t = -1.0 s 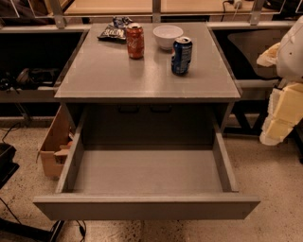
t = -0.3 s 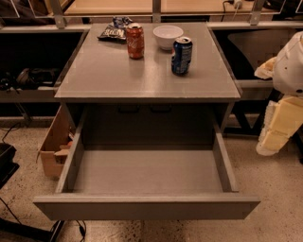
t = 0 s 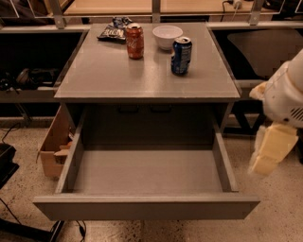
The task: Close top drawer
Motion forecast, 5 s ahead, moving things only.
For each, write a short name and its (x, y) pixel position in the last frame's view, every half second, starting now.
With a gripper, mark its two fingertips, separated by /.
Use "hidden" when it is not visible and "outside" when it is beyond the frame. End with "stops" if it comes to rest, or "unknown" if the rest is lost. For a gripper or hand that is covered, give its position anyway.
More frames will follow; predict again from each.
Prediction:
grey top drawer: (147, 167) (147, 167) (147, 167) (147, 167) (147, 167) (147, 167) (147, 165) (147, 163) (147, 162) (147, 154) (147, 150)
robot gripper with yellow fingers: (251, 171)/(260, 174) (240, 204)/(247, 208) outside outside outside outside outside (200, 208)/(204, 213) (197, 207)/(201, 211) (195, 196)/(199, 201) (193, 188)/(197, 193)

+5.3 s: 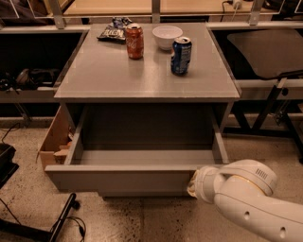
grey top drawer: (147, 147) (147, 138) (147, 131) (147, 127) (148, 123) (148, 120) (148, 117) stops
robot gripper with yellow fingers: (192, 182)/(195, 188) (190, 171)/(193, 176) (186, 159)/(189, 164) (183, 153)/(186, 158) (181, 147)/(183, 152) (178, 141)/(180, 146) (177, 137)/(179, 142) (177, 137)/(179, 142) (175, 142)/(177, 153) (173, 149)/(174, 169) (187, 147)/(188, 163)

